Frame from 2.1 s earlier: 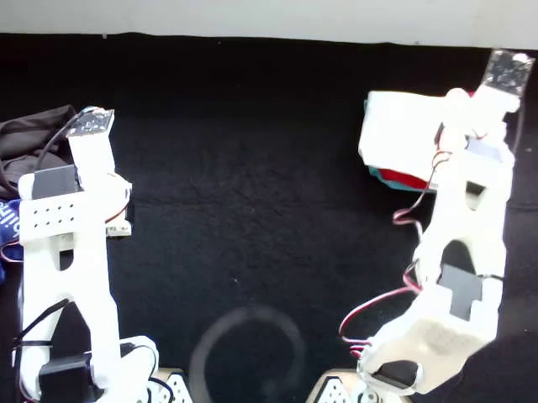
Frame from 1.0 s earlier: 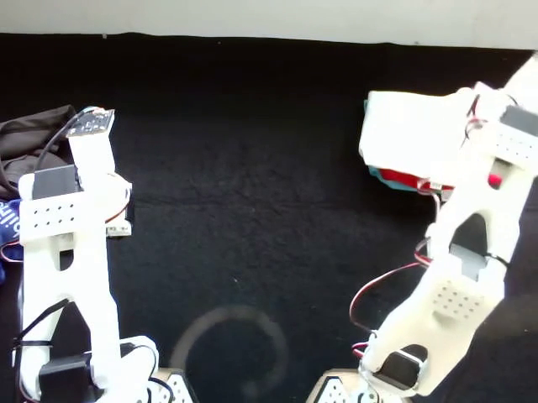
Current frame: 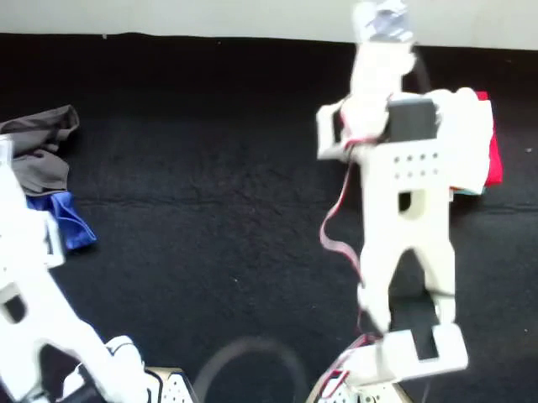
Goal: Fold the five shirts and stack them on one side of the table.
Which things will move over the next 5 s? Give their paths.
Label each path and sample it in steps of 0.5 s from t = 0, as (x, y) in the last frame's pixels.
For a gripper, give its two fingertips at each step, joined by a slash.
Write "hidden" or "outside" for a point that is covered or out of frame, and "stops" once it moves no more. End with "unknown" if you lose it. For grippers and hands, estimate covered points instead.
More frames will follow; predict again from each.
left gripper: (37, 263)/(52, 256) (17, 257)/(33, 250) (18, 259)/(35, 252) (17, 260)/(34, 252) (17, 259)/(33, 252) (17, 259)/(34, 251) (21, 255)/(41, 247) (29, 248)/(54, 238) (24, 248)/(50, 237) outside outside
right gripper: (364, 142)/(336, 139) (422, 181)/(395, 179) (535, 197)/(511, 185) outside outside outside outside outside (502, 195)/(479, 185) (416, 198)/(392, 197) (347, 200)/(322, 206)

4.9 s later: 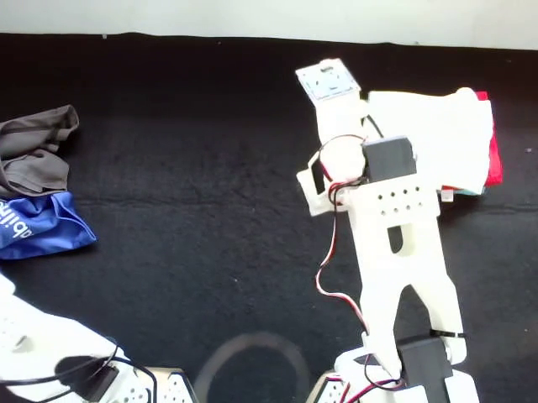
blue shirt with white print: (34, 228) (39, 222) (127, 203) (262, 195) (278, 208) (279, 208) (279, 208) (274, 190) (268, 165) (269, 169) (276, 181)
left gripper: outside outside (99, 175)/(107, 173) (207, 157)/(228, 159) (132, 181)/(170, 180) (24, 247)/(60, 236) (20, 250)/(54, 238) (66, 254)/(103, 249) (82, 253)/(118, 248) (86, 253)/(121, 248) (87, 256)/(123, 252)
right gripper: (347, 200)/(322, 206) (351, 194)/(326, 200) (364, 188)/(339, 192) (372, 191)/(346, 194) (323, 196)/(296, 205) (217, 206)/(192, 225) (228, 179)/(219, 185) (231, 116)/(223, 120) (256, 47)/(246, 52) (290, 53)/(280, 57) (324, 104)/(307, 107)

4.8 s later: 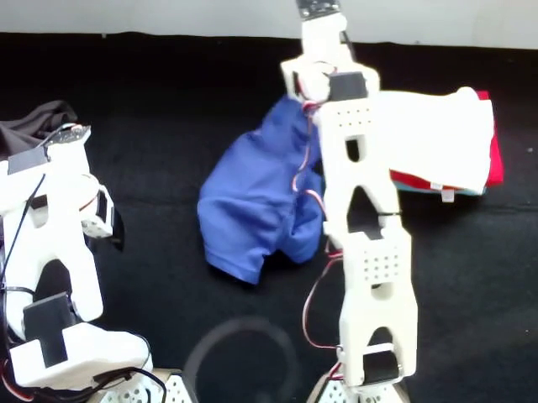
blue shirt with white print: (275, 183) (277, 179) (277, 179) (277, 179) (277, 179) (280, 172) (311, 161) (331, 154) (335, 154) (337, 151) (313, 136)
left gripper: (87, 254)/(122, 250) (88, 258)/(124, 254) (83, 254)/(119, 250) (57, 253)/(92, 243) (61, 256)/(96, 248) (62, 256)/(97, 248) (117, 249)/(149, 249) (192, 240)/(222, 245) (282, 227)/(313, 234) (308, 210)/(331, 216) (262, 167)/(271, 169)
right gripper: (318, 100)/(308, 102) (333, 110)/(307, 114) (294, 144)/(266, 153) (256, 246)/(233, 265) (250, 274)/(235, 287) (265, 243)/(256, 248) (362, 183)/(353, 184) (423, 149)/(414, 147) (429, 152)/(419, 149) (429, 152)/(419, 149) (420, 119)/(411, 117)

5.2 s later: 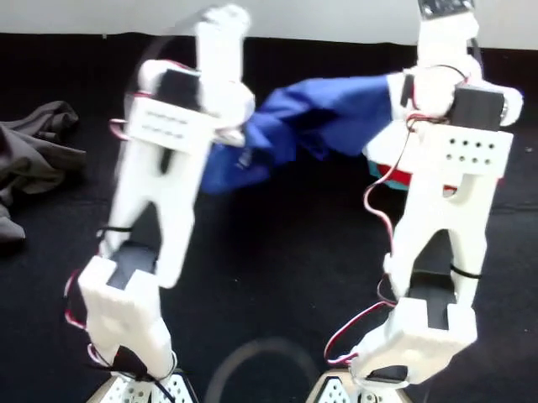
blue shirt with white print: (296, 128) (270, 125) (264, 199) (260, 226) (261, 234) (261, 236) (261, 236) (261, 236) (261, 235) (252, 217) (266, 200)
left gripper: (229, 141)/(237, 143) (132, 123)/(141, 123) (138, 255)/(147, 259) (116, 250)/(143, 261) (136, 222)/(168, 228) (157, 206)/(189, 210) (170, 207)/(202, 212) (178, 221)/(205, 223) (181, 211)/(194, 213) (164, 163)/(173, 164) (123, 138)/(140, 137)
right gripper: (414, 97)/(405, 96) (419, 62)/(409, 61) (386, 140)/(376, 141) (391, 219)/(381, 219) (394, 253)/(385, 253) (390, 262)/(381, 262) (390, 262)/(381, 262) (390, 262)/(381, 262) (390, 261)/(381, 261) (399, 187)/(390, 188) outside

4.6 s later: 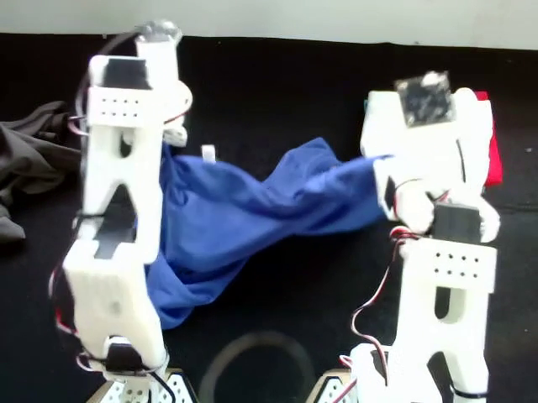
blue shirt with white print: (250, 213) (270, 197) (290, 180) (296, 214) (293, 266) (293, 252) (285, 268) (288, 269) (277, 196) (262, 176) (243, 168)
left gripper: (160, 151)/(169, 152) (113, 135)/(132, 133) (67, 119)/(95, 115) (32, 138)/(55, 133) (9, 174)/(19, 169) (1, 185)/(11, 180) (0, 203)/(4, 197) (19, 201)/(29, 196) (112, 128)/(124, 126) (106, 84)/(117, 82) (85, 76)/(95, 75)
right gripper: (402, 169)/(392, 170) outside outside outside outside outside outside (536, 177)/(525, 181) (411, 55)/(398, 55) (373, 18)/(361, 18) (345, 17)/(334, 18)

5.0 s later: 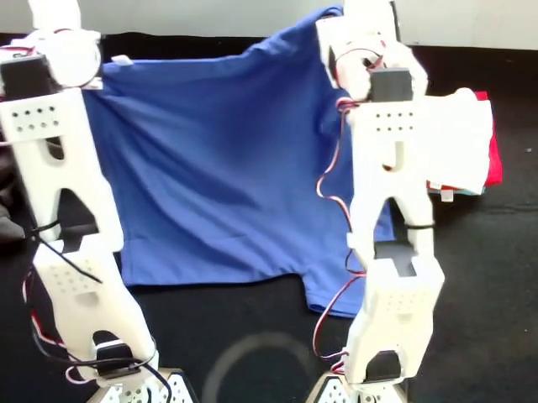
blue shirt with white print: (243, 168) (242, 174) (241, 181) (243, 189) (245, 196) stops
left gripper: (85, 76)/(95, 75) (86, 91)/(96, 90) (91, 109)/(103, 107) (107, 140)/(130, 136) (121, 165)/(153, 161) (124, 171)/(158, 169) (123, 191)/(158, 189) (116, 222)/(152, 217) (111, 220)/(147, 214) (103, 224)/(138, 218) (110, 214)/(138, 209)
right gripper: (345, 17)/(334, 18) (328, 38)/(318, 40) (316, 60)/(306, 62) (321, 87)/(311, 89) (325, 108)/(315, 110) (329, 105)/(316, 108) stops

